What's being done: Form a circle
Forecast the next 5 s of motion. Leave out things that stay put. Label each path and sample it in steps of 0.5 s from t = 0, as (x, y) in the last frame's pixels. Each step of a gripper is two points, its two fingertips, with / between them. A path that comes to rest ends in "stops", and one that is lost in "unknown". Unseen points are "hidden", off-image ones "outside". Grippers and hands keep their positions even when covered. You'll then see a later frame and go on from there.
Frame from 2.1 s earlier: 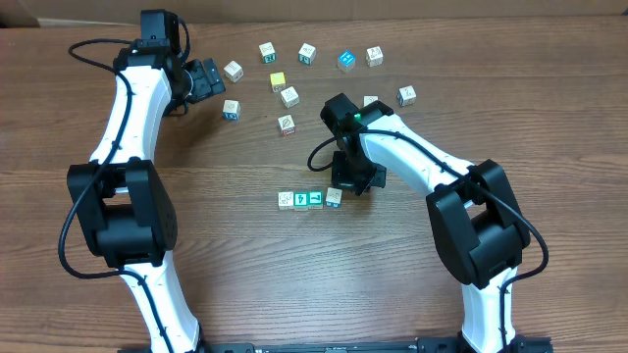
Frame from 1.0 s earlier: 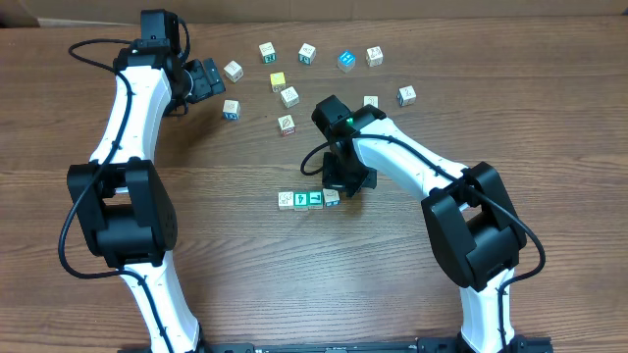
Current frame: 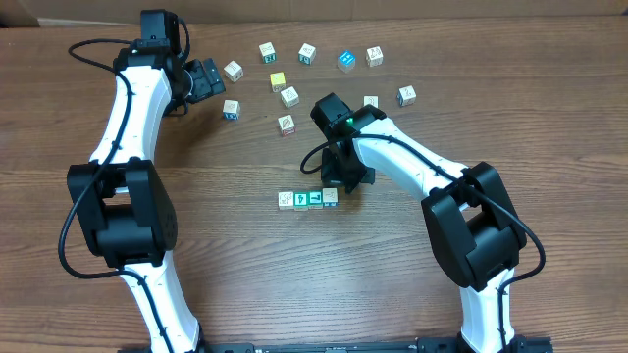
robot's right gripper: (342, 181)/(342, 181) (335, 174)/(335, 174) (332, 180)/(332, 180) (332, 183)/(332, 183) (329, 185)/(329, 185) (344, 171)/(345, 171) (353, 161)/(396, 169) (351, 157)/(393, 164) stops

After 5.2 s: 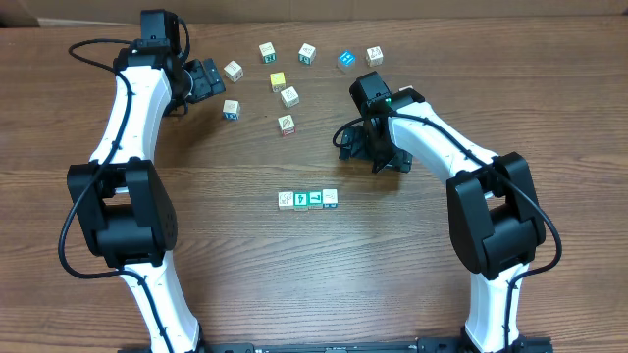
robot's right gripper: (350, 156)/(393, 164) (350, 156)/(393, 164) (350, 156)/(393, 164) (350, 156)/(393, 164) (350, 156)/(393, 164) (350, 156)/(393, 164) (350, 156)/(393, 164) (350, 156)/(393, 164) (350, 156)/(393, 164) (349, 146)/(391, 154) (347, 144)/(390, 148)

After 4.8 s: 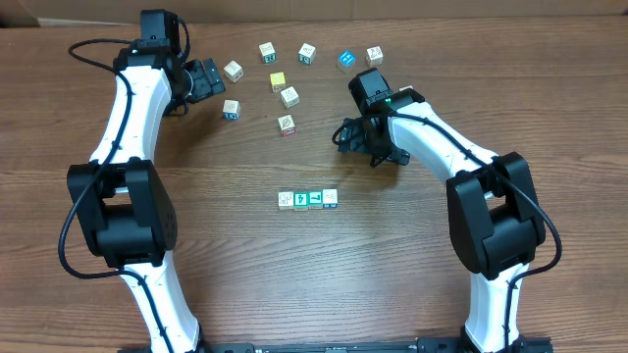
robot's right gripper: (349, 146)/(392, 154) (346, 119)/(392, 118) (359, 132)/(405, 129) (392, 155)/(436, 154) (399, 177)/(442, 174) (404, 193)/(446, 188) (408, 202)/(450, 197) (409, 214)/(450, 210) (412, 214)/(453, 208) (415, 209)/(458, 202) (417, 208)/(460, 200)

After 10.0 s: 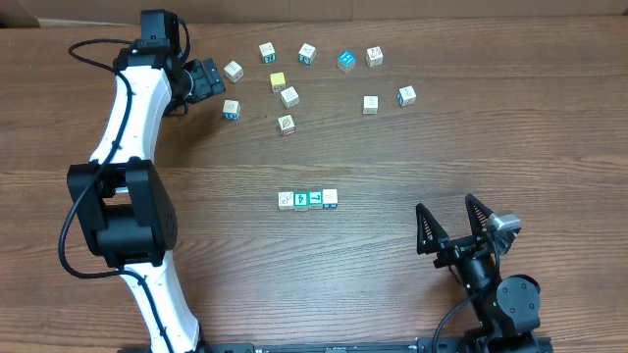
robot's left gripper: (176, 104)/(217, 86) (168, 90)/(210, 71) (142, 81)/(194, 64) (170, 102)/(224, 93) (205, 118)/(252, 114) (214, 140)/(259, 143) (212, 173)/(257, 179) (204, 190)/(250, 197) (200, 202)/(247, 209) (189, 205)/(239, 212) (175, 206)/(227, 209)

